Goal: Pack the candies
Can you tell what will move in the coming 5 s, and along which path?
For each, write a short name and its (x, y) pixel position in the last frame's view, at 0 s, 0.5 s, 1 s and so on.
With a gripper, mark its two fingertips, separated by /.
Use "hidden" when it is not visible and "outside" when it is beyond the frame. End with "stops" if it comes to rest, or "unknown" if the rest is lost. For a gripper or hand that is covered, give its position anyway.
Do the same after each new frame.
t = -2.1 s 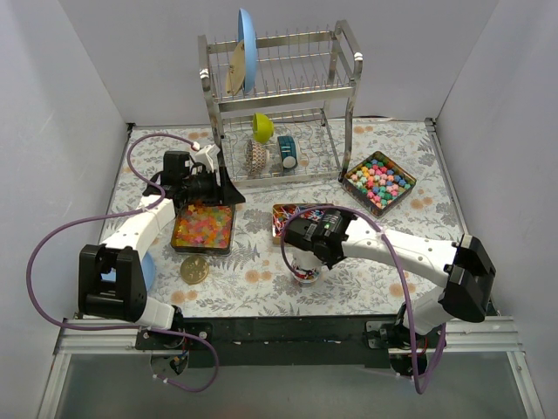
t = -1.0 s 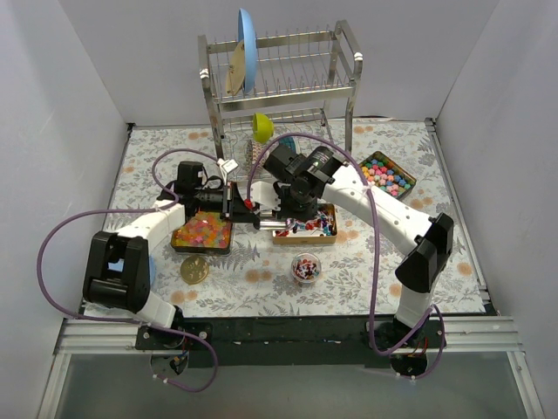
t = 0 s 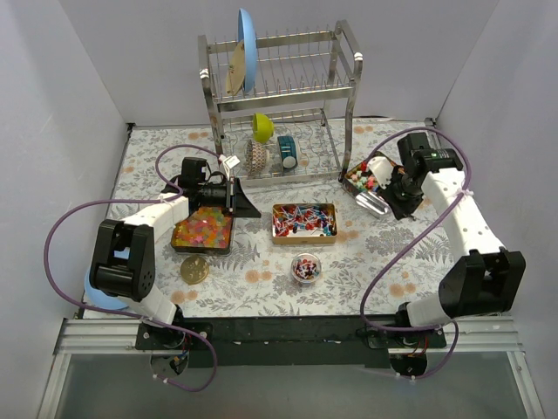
tin of colourful ball candies: (379, 182) (379, 182) (379, 182) (376, 186) (368, 194) (364, 199) (364, 199) (364, 199) (364, 200) (364, 201) (362, 205)
metal scoop: (376, 205) (400, 182) (390, 182) hidden hidden (371, 195) (367, 196) (366, 199) (365, 200) (364, 201) (366, 205)
robot's left gripper: (261, 215)/(261, 215) (260, 215)/(261, 215) (258, 221)/(258, 221) (252, 219)/(253, 219) (250, 222)/(251, 221) (249, 224)/(250, 224) (242, 220)/(246, 219) stops
robot's right gripper: (397, 216)/(399, 214) (423, 186)/(425, 183) (428, 177)/(428, 174) (404, 196)/(403, 193) (387, 207)/(386, 204) (411, 182)/(411, 179) (409, 171)/(408, 168) (412, 185)/(411, 182) (412, 191)/(410, 189) (403, 187)/(402, 184) (404, 191)/(403, 189)

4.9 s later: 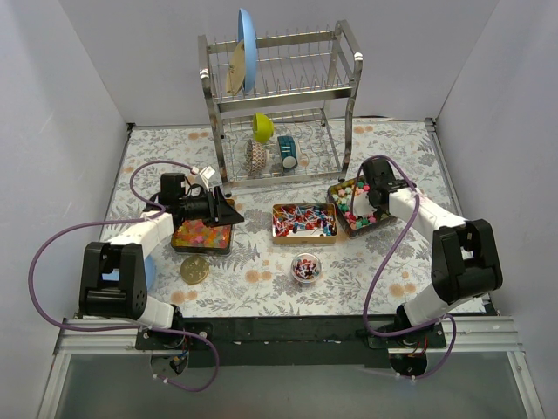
tin of lollipops: (304, 223) (304, 223) (304, 223) (303, 224) (289, 227) (282, 229) stops
tin of colourful ball candies: (362, 205) (364, 206) (364, 207) (364, 212) (350, 219) (344, 223) stops
metal scoop: (365, 205) (368, 207) (367, 211) (359, 220) (351, 226) (349, 227) (346, 223) (333, 252) (321, 262) (313, 264) (310, 260)
robot's left gripper: (239, 220)/(244, 218) (240, 219)/(244, 217) (240, 219)/(245, 217) (240, 218)/(245, 216) (241, 212)/(246, 210) (241, 211)/(246, 208) (237, 214)/(244, 211) (216, 213)/(224, 211) (212, 214)/(221, 212) (211, 211)/(219, 209) (211, 223)/(212, 223)
robot's right gripper: (404, 191)/(403, 189) (407, 194)/(406, 192) (402, 201)/(401, 199) (385, 209)/(383, 206) (366, 218)/(365, 216) (362, 232)/(362, 230) (357, 225)/(357, 222) (355, 242)/(353, 240) (356, 242)/(354, 239) (354, 236)/(352, 233) (355, 232)/(353, 230)

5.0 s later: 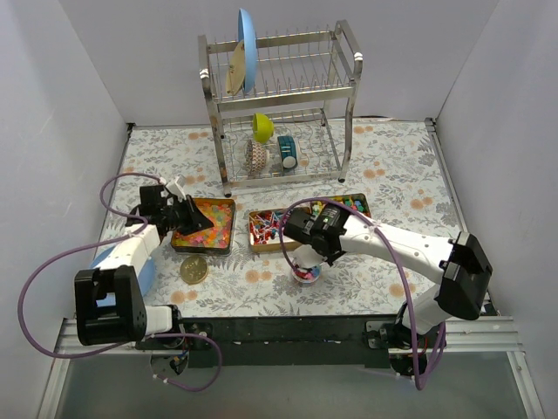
tin of translucent star candies: (203, 226) (206, 228) (223, 236) (247, 239) (255, 241) stops
tin of lollipops: (282, 229) (282, 229) (285, 227) (305, 216) (311, 215) stops
tin of colourful ball candies: (344, 223) (344, 223) (348, 223) (369, 218) (375, 216) stops
gold jar lid: (194, 270) (195, 272) (195, 281) stops
metal scoop: (310, 260) (308, 214) (320, 183) (324, 183) (324, 185) (317, 206) (296, 218) (291, 211) (283, 214) (265, 222) (254, 242)
robot's left gripper: (213, 224)/(214, 224) (233, 242)/(234, 242) (253, 251)/(254, 251) (281, 248)/(282, 248) (289, 245)/(290, 246) (269, 209)/(270, 209) (281, 207)/(281, 207) (281, 207)/(281, 206) (210, 201)/(211, 200) (218, 252)/(219, 251) (228, 255)/(229, 254)
robot's right gripper: (354, 232)/(352, 229) (350, 191)/(350, 188) (354, 185)/(355, 182) (358, 187)/(359, 184) (361, 190)/(362, 187) (359, 209)/(359, 206) (329, 212)/(329, 209) (315, 205)/(315, 202) (306, 206)/(305, 203) (298, 203)/(297, 200) (288, 207)/(286, 205)

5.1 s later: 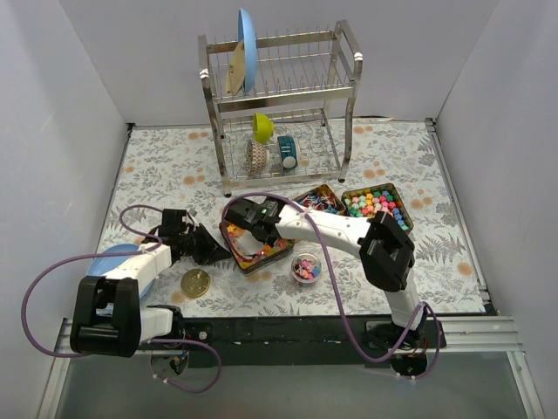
metal scoop: (253, 245) (245, 261) (255, 245) (252, 252) (248, 257) (254, 253) (263, 245) (269, 236) (288, 231) (316, 248) (321, 255)
robot's left gripper: (230, 255)/(231, 254) (233, 257)/(234, 256) (233, 257)/(234, 256) (235, 261)/(236, 260) (237, 263)/(237, 263) (235, 261)/(236, 260) (231, 243)/(232, 243) (229, 239)/(230, 238) (220, 234)/(235, 227) (219, 231)/(235, 224) (217, 224)/(233, 217)
robot's right gripper: (287, 209)/(285, 207) (274, 222)/(272, 220) (289, 208)/(287, 206) (288, 219)/(285, 217) (281, 239)/(279, 237) (282, 245)/(281, 243) (285, 248)/(284, 246) (286, 241)/(286, 239) (307, 224)/(306, 221) (351, 246)/(349, 244) (358, 240)/(356, 238)

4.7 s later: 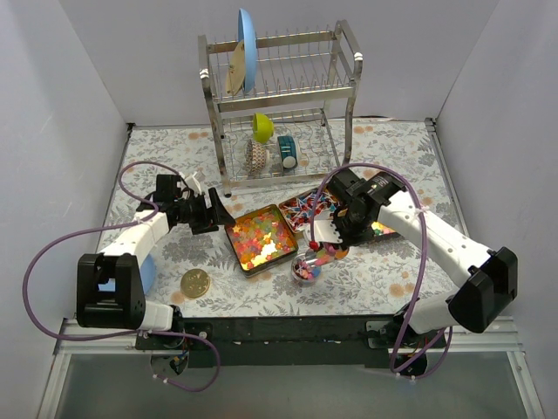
metal scoop: (325, 255) (319, 256) (314, 257) (312, 259) (311, 262) (348, 223) (379, 206) (402, 205) (419, 204) stops
robot's left gripper: (219, 228)/(234, 221) (217, 224)/(233, 217) (216, 225)/(232, 218) (217, 225)/(232, 218) (216, 225)/(232, 218) (216, 225)/(231, 218) (218, 230)/(233, 222) (206, 223)/(229, 217) (188, 227)/(213, 233) (191, 263)/(202, 286) (190, 266)/(198, 292)
robot's right gripper: (355, 244)/(354, 241) (352, 239)/(351, 237) (347, 238)/(346, 236) (347, 239)/(346, 236) (352, 238)/(350, 235) (366, 236)/(365, 233) (422, 202)/(424, 201) (421, 206)/(423, 205) (406, 210)/(430, 204) (401, 198)/(427, 193) (399, 202)/(425, 197)

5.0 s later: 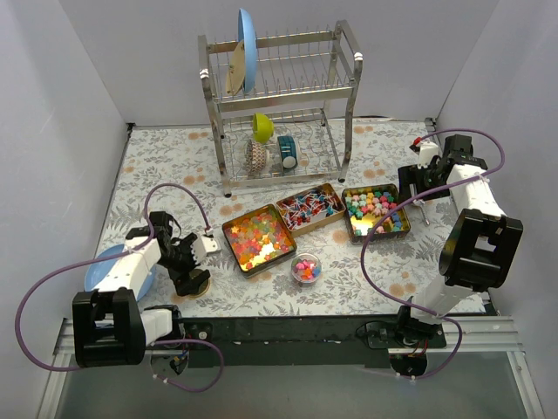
gold jar lid: (195, 283) (195, 283) (195, 283) (196, 281) (200, 268) (231, 245) (282, 244) (304, 259) (306, 264) stops
robot's left gripper: (189, 266)/(198, 293) (191, 268)/(196, 295) (190, 268)/(193, 297) (199, 266)/(200, 295) (197, 263)/(200, 289) (221, 219)/(226, 246) (285, 234)/(288, 260) (301, 248)/(306, 275) (308, 249)/(314, 276) (303, 253)/(309, 281) (295, 244)/(305, 276)
robot's right gripper: (399, 202)/(425, 197) (398, 202)/(423, 197) (397, 202)/(422, 197) (397, 202)/(422, 197) (397, 202)/(421, 197) (395, 202)/(419, 197) (398, 200)/(424, 195) (405, 191)/(434, 186) (401, 195)/(428, 191) stops

